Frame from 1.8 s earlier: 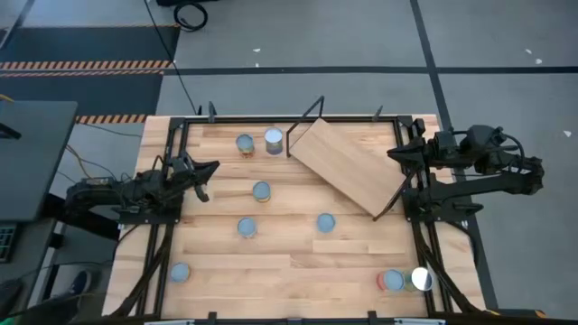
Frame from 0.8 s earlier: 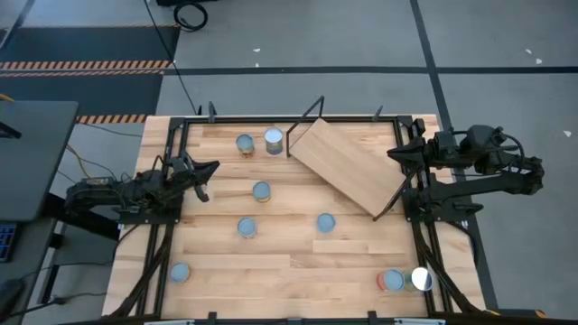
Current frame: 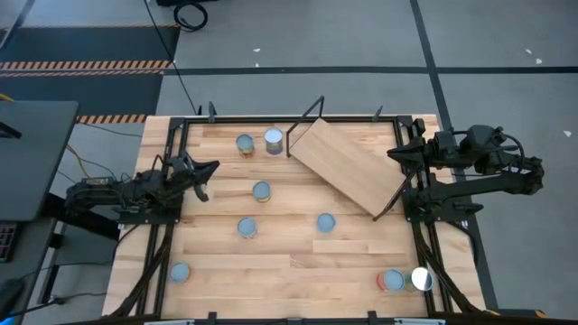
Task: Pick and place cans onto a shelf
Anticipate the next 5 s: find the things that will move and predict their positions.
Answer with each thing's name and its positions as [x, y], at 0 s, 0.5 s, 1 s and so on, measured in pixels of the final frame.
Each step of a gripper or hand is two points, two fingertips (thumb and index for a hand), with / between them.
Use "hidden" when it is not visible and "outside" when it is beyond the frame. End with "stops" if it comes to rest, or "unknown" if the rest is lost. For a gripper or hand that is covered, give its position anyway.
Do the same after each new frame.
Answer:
robot's left gripper: [219, 162]/[220, 163] [225, 195]/[225, 196] [239, 214]/[239, 215] [249, 239]/[249, 241] [238, 230]/[242, 246] [239, 222]/[246, 241] [244, 215]/[252, 233] [246, 215]/[255, 232] [246, 217]/[255, 235] [249, 220]/[258, 238] [253, 217]/[262, 235]

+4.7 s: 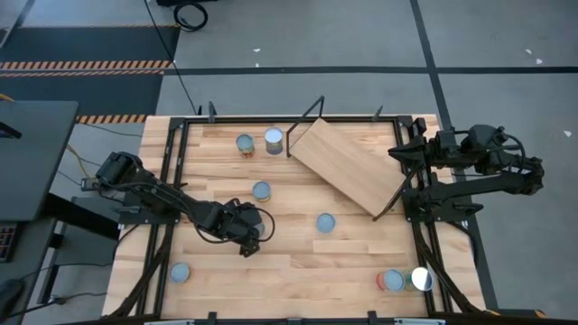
small can with light label: [255, 229] [256, 229] [256, 229] [257, 229] [257, 227] [257, 224] [270, 215] [296, 197] [323, 178] [331, 172] [333, 166]
robot's left gripper: [250, 218]/[259, 236] [252, 219]/[261, 238] [255, 219]/[263, 238] [256, 218]/[264, 237] [253, 211]/[263, 229] [253, 216]/[262, 233] [272, 212]/[274, 229] [303, 168]/[300, 186] [327, 169]/[318, 182] [335, 165]/[326, 178] [336, 157]/[328, 172]
robot's right gripper: [388, 154]/[387, 151] [388, 153]/[388, 151] [388, 153]/[388, 151] [388, 153]/[388, 151] [388, 153]/[388, 151] [388, 153]/[388, 151] [392, 150]/[391, 147] [383, 148]/[383, 146] [359, 157]/[359, 155] [361, 161]/[362, 159] [365, 170]/[367, 161]

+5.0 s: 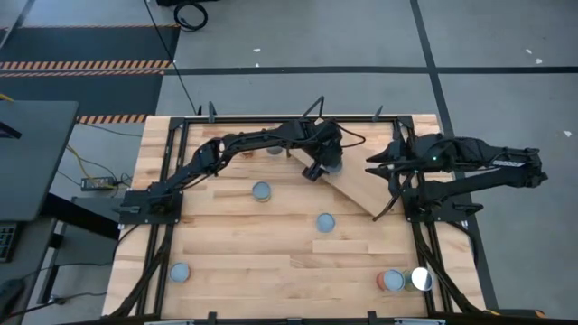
robot's left gripper: [336, 157]/[328, 172] [335, 158]/[327, 172] [331, 161]/[323, 175] [331, 158]/[322, 175] [332, 150]/[325, 169] [307, 152]/[304, 174] [262, 172]/[264, 198] [251, 198]/[256, 222] [249, 193]/[256, 213] stops
robot's right gripper: [365, 170]/[367, 161] [365, 175]/[368, 157] [364, 176]/[367, 157] [364, 176]/[367, 157] [364, 178]/[367, 158] [345, 176]/[348, 155] [297, 192]/[297, 170] [268, 209]/[265, 186] [261, 201]/[261, 181] [260, 197]/[260, 176] [259, 203]/[259, 183]

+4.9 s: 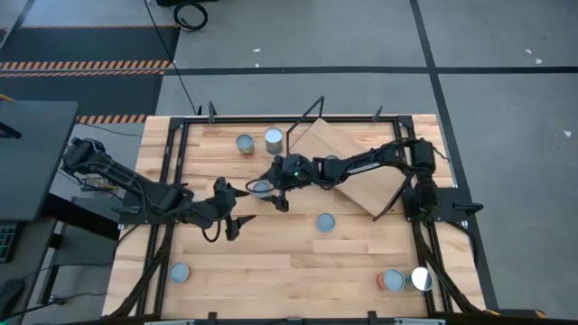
small can with yellow-green label: [262, 191] [260, 191] [260, 195] [263, 198] [264, 196] [279, 183] [339, 143] [350, 137] [345, 139] [345, 143] [344, 145]
robot's right gripper: [259, 200]/[259, 179] [252, 202]/[253, 181] [257, 201]/[258, 181] [258, 206]/[257, 186] [260, 203]/[260, 186] [275, 189]/[276, 171] [331, 147]/[339, 132] [342, 136]/[354, 127] [339, 138]/[349, 127] [338, 141]/[349, 132] [337, 145]/[347, 135]

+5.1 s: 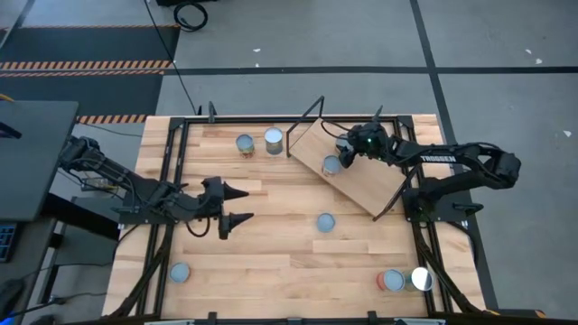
small can with dark label: [325, 223] [325, 223] [325, 223] [325, 223] [325, 223] [325, 222] hidden hidden [368, 164] stops
robot's left gripper: [249, 194]/[254, 213] [252, 199]/[254, 220] [250, 189]/[255, 210] [250, 190]/[255, 211] [250, 190]/[255, 211] [249, 190]/[255, 211] [249, 190]/[255, 211] [249, 190]/[255, 211] [249, 190]/[255, 211] [248, 200]/[251, 222] [246, 210]/[247, 233]
robot's right gripper: [336, 146]/[347, 134] [337, 146]/[349, 130] [328, 203]/[332, 182] [330, 237]/[325, 214] [330, 232]/[321, 211] [329, 231]/[321, 213] [327, 217]/[325, 200] [364, 174]/[378, 165] [362, 164]/[379, 164] [359, 164]/[375, 168] [362, 160]/[377, 166]

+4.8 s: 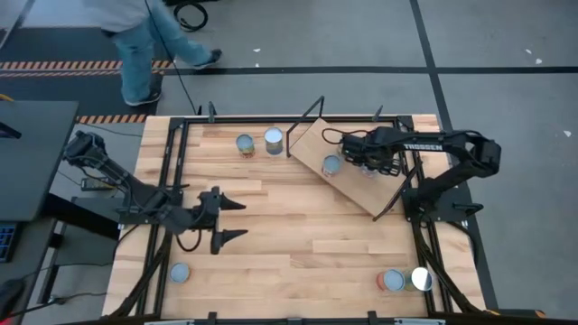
passerby's hand: outside outside outside outside outside [287, 2]/[294, 6] [324, 28]/[324, 30] [360, 53]/[354, 54] [427, 68]/[417, 69] [512, 66]/[501, 70] [536, 67]/[528, 71]
robot's left gripper: [246, 207]/[248, 231] [246, 210]/[247, 233] [246, 210]/[247, 233] [246, 210]/[247, 233] [246, 211]/[247, 234] [243, 227]/[238, 252] [237, 268]/[229, 297] [184, 290]/[183, 316] [179, 264]/[184, 287] [174, 264]/[175, 287] [183, 259]/[183, 282]
robot's right gripper: [361, 164]/[377, 169] [356, 158]/[373, 165] [357, 157]/[373, 164] [356, 157]/[375, 164] [352, 150]/[372, 156] [308, 187]/[328, 179] [287, 253]/[303, 235] [289, 275]/[303, 254] [281, 274]/[293, 252] [280, 273]/[291, 250] [279, 272]/[289, 248]

